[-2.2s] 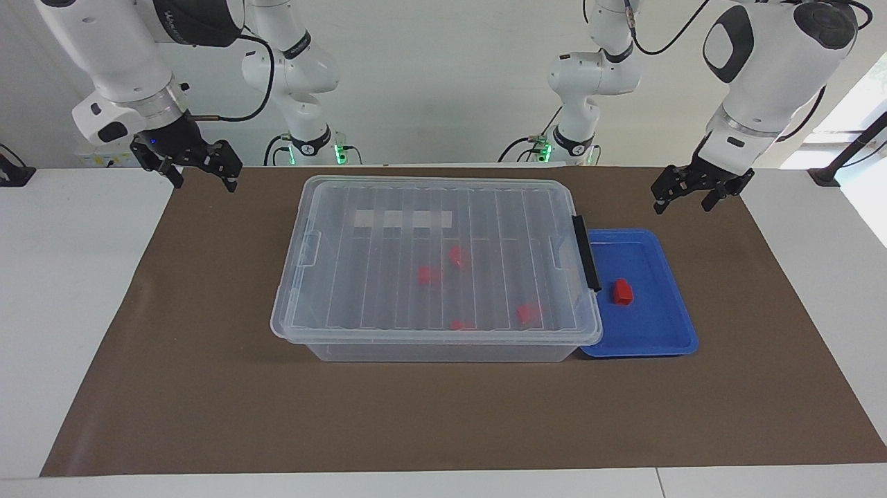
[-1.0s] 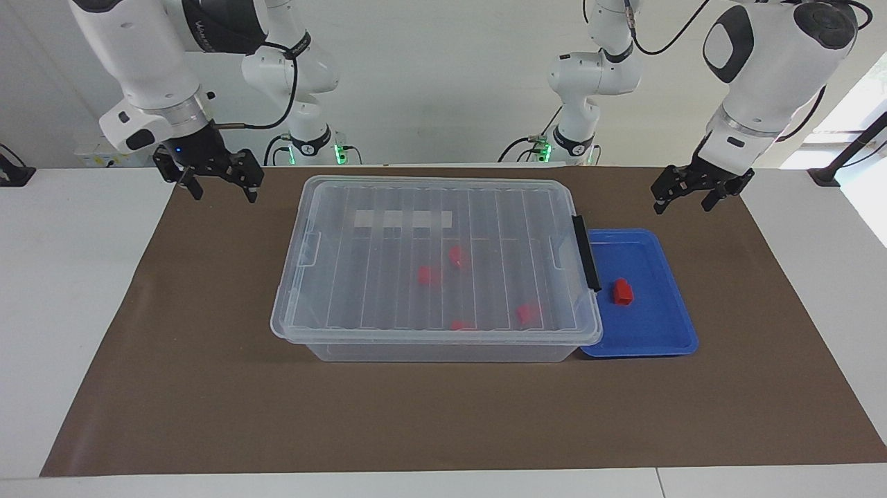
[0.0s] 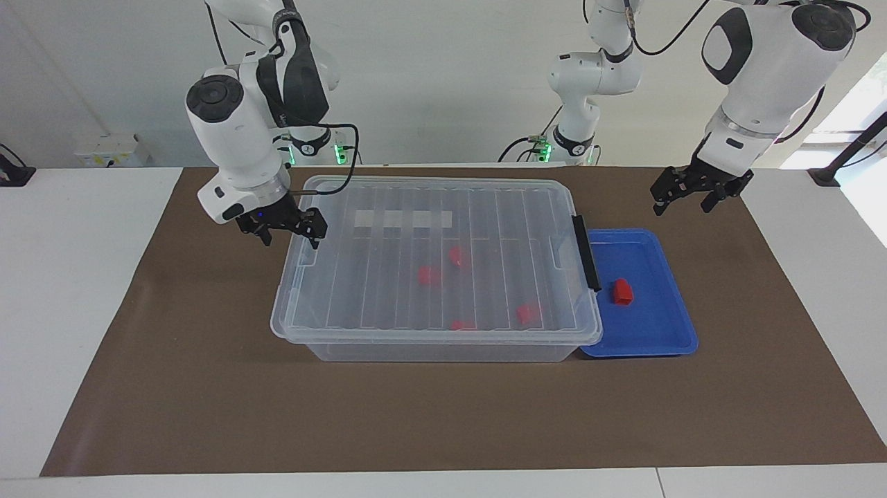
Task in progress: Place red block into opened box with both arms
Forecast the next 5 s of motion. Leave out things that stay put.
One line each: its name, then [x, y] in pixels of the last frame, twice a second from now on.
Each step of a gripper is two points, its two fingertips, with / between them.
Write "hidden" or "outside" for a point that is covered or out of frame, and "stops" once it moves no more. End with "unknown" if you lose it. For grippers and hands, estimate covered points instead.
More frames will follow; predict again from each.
clear plastic box lid: [438, 256] [438, 256] [438, 256] [435, 255] [425, 255] [408, 254] [385, 253] [360, 253] [339, 251] [326, 250] [323, 250]
red block: [622, 292] [622, 292] [622, 292] [622, 292] [622, 292] [624, 292] [628, 284] [635, 257] [614, 240] [571, 244] [535, 253]
robot's left gripper: [662, 214]/[707, 210] [650, 240]/[692, 238] [632, 276]/[671, 274] [616, 298]/[652, 297] [611, 298]/[647, 297] [609, 298]/[641, 298] [619, 296]/[632, 295] [630, 258]/[644, 257] [599, 242]/[613, 241] [560, 248]/[575, 247] [529, 261]/[542, 260]
robot's right gripper: [272, 243]/[315, 246] [275, 242]/[318, 245] [267, 241]/[309, 244] [256, 241]/[299, 243] [246, 242]/[289, 242] [225, 246]/[268, 245] [204, 247]/[248, 245] [177, 248]/[222, 244] [155, 247]/[201, 242] [144, 245]/[191, 239] [141, 243]/[188, 237]

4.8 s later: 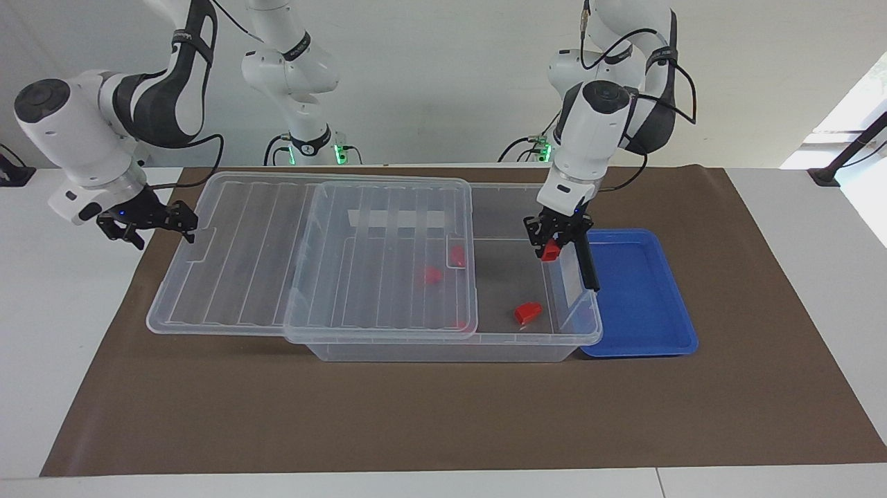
clear plastic box lid: [323, 250] [323, 250] [323, 250] [323, 250] [323, 250] [323, 250] [323, 250] [323, 250] [323, 250] [342, 250] [365, 251]
red block: [550, 249] [518, 257] [508, 257] stops
robot's left gripper: [542, 256]/[556, 254] [509, 266]/[523, 265] [495, 266]/[507, 263] [494, 268]/[506, 265] [486, 267]/[518, 259] [493, 247]/[528, 239] [521, 226]/[558, 219] [593, 222]/[633, 216] [660, 226]/[702, 221] [693, 219]/[737, 214] [685, 216]/[730, 212]
robot's right gripper: [143, 245]/[190, 239] [135, 237]/[184, 230] [128, 223]/[179, 216] [147, 217]/[197, 211] [189, 201]/[240, 199] [187, 202]/[238, 200] [146, 215]/[187, 213] [144, 233]/[144, 233] [162, 246]/[163, 246] [191, 254]/[192, 253] [222, 255]/[222, 255]

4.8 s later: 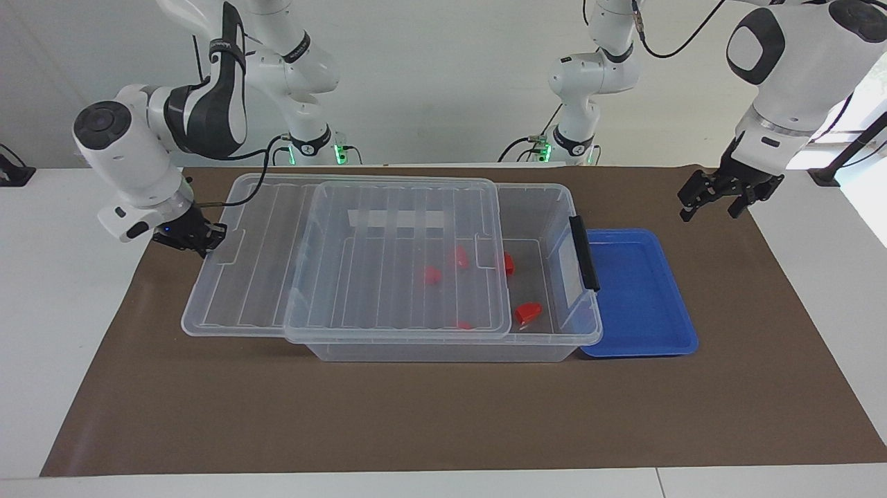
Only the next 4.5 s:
clear plastic box lid: [355, 250] [377, 251] [399, 252] [411, 252] [420, 253] [428, 253] stops
robot's right gripper: [207, 254]/[207, 254] [236, 255]/[236, 255] [251, 256]/[251, 256] [265, 258]/[266, 259] [271, 258]/[272, 258] [282, 256]/[282, 256] [272, 251]/[284, 252] [233, 221]/[273, 223] [192, 171]/[244, 175] [183, 178]/[235, 182]

